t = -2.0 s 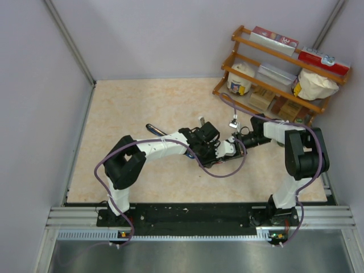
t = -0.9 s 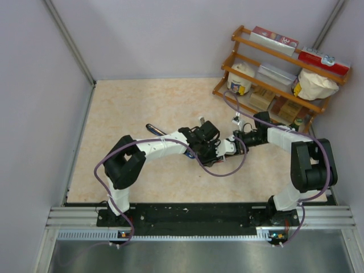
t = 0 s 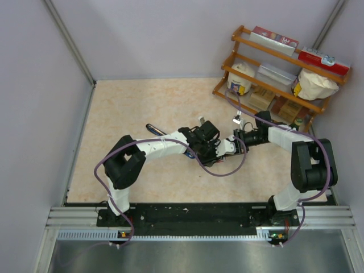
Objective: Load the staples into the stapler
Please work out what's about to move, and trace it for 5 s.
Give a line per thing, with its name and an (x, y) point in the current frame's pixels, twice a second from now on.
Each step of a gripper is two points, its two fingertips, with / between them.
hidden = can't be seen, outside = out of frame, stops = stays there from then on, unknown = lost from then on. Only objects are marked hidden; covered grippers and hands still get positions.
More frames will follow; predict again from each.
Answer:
robot's right gripper: (223, 155)/(224, 155) (222, 157)/(223, 157) (222, 158)/(222, 158) (222, 159)/(222, 159) (225, 154)/(225, 154) (226, 153)/(226, 153) (229, 151)/(229, 151) (230, 154)/(230, 154) (230, 157)/(230, 157) (232, 158)/(232, 158) (234, 158)/(234, 158)

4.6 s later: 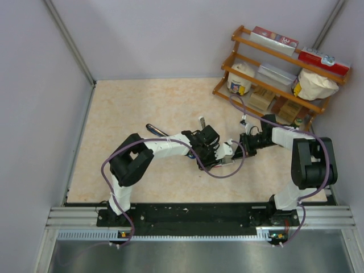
robot's left gripper: (208, 164)/(209, 170) (208, 164)/(209, 170) (208, 162)/(210, 173) (207, 157)/(209, 170) (206, 160)/(208, 172) (210, 162)/(211, 171) (208, 164)/(209, 170) (209, 158)/(210, 164) (208, 156)/(207, 163) (205, 159)/(204, 166) (205, 160)/(205, 168)
robot's right gripper: (232, 158)/(232, 158) (234, 158)/(234, 158) (232, 159)/(235, 160) (235, 154)/(239, 153) (235, 152)/(240, 150) (236, 150)/(241, 148) stops

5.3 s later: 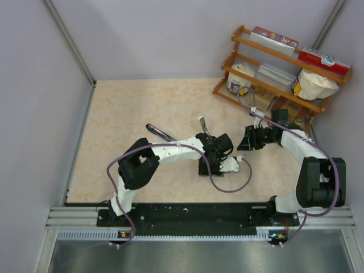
robot's left gripper: (206, 167)/(205, 176) (209, 158)/(208, 176) (164, 122)/(174, 141) (132, 132)/(148, 145) (130, 138)/(146, 149) stops
robot's right gripper: (238, 149)/(243, 147) (238, 148)/(243, 145) (229, 155)/(231, 150) (224, 166)/(224, 161) (225, 170)/(224, 165) (224, 172)/(224, 167) (224, 173)/(224, 168) (224, 174)/(223, 168) (225, 175)/(224, 168) (225, 175)/(224, 168) (225, 172)/(224, 166)

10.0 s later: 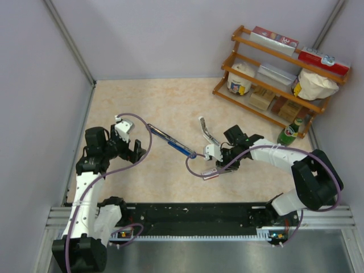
robot's right gripper: (225, 169)/(225, 164) (226, 168)/(225, 164) (228, 165)/(228, 160) (236, 158)/(238, 154) (239, 158)/(241, 152) (238, 157)/(241, 149) (238, 157)/(240, 151) (238, 160)/(240, 155) (237, 162)/(239, 158) stops

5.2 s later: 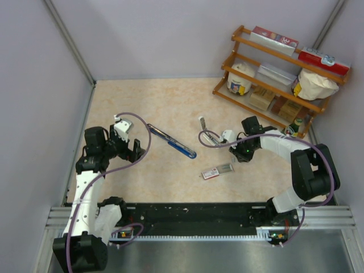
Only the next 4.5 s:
robot's right gripper: (239, 161)/(240, 159) (233, 151)/(235, 148) (230, 155)/(233, 153) (230, 157)/(233, 155) (225, 142)/(236, 126) (222, 149)/(228, 130) (223, 164)/(223, 143) (225, 169)/(222, 148) (231, 182)/(224, 157) (245, 190)/(238, 157)

